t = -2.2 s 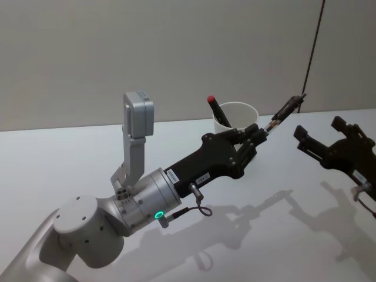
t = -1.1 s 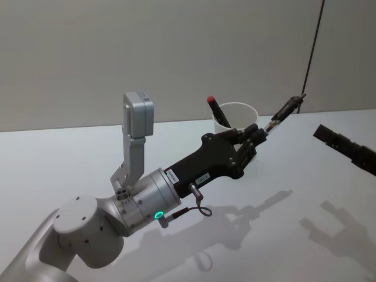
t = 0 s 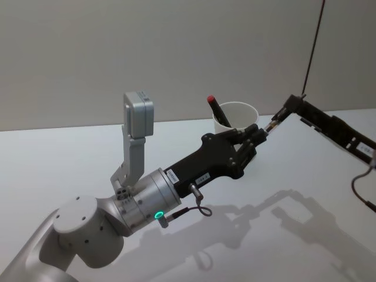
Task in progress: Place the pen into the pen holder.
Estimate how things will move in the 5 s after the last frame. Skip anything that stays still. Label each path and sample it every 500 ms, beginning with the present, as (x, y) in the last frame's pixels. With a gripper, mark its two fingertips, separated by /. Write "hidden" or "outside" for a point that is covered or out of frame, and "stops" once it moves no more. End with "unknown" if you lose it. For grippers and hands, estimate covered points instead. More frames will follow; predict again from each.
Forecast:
robot's right gripper: (289, 100)/(305, 113) (276, 98)/(294, 111) (271, 98)/(290, 111) (270, 98)/(289, 111) (267, 97)/(286, 111) (266, 96)/(285, 110) (266, 96)/(285, 110) (267, 97)/(286, 111) (269, 98)/(284, 109) (274, 102)/(281, 107) (278, 104)/(280, 106)

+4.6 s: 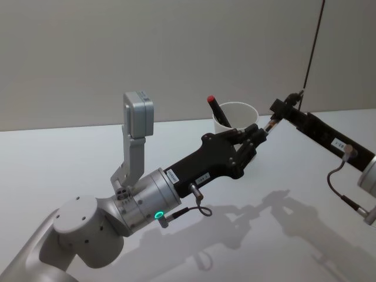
black ballpoint pen: (271, 125) (273, 125) (273, 125) (286, 116) (298, 103) (306, 77) (300, 64) (285, 61) (270, 63) (257, 73) (247, 82)
robot's left gripper: (259, 131)/(263, 134) (259, 131)/(263, 134) (256, 126)/(271, 137) (250, 121)/(278, 143) stops
robot's right gripper: (276, 103)/(281, 106) (278, 104)/(280, 106) (278, 104)/(280, 106) (280, 103)/(283, 105) (308, 81)/(311, 82) (320, 50)/(324, 51) (306, 36)/(310, 37) (286, 35)/(290, 34) (266, 46)/(271, 43) (252, 58)/(257, 55) (242, 67)/(247, 64)

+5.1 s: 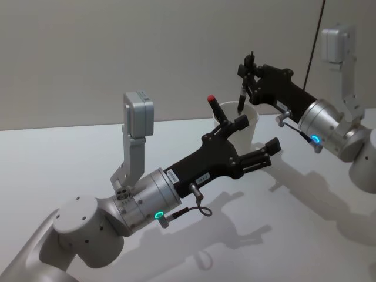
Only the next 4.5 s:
black ballpoint pen: (246, 84) (244, 106) (243, 127) (243, 132) stops
robot's left gripper: (249, 121)/(279, 144) (249, 121)/(279, 144) (249, 121)/(279, 144) (249, 121)/(279, 144) (234, 121)/(266, 142) (208, 116)/(242, 136) (180, 108)/(216, 128) (157, 99)/(195, 119) stops
robot's right gripper: (241, 68)/(246, 65) (231, 72)/(248, 63) (230, 72)/(261, 57) (253, 63)/(286, 51) (258, 79)/(292, 66) (269, 101)/(305, 89) (282, 121)/(321, 108) (289, 130)/(329, 118) stops

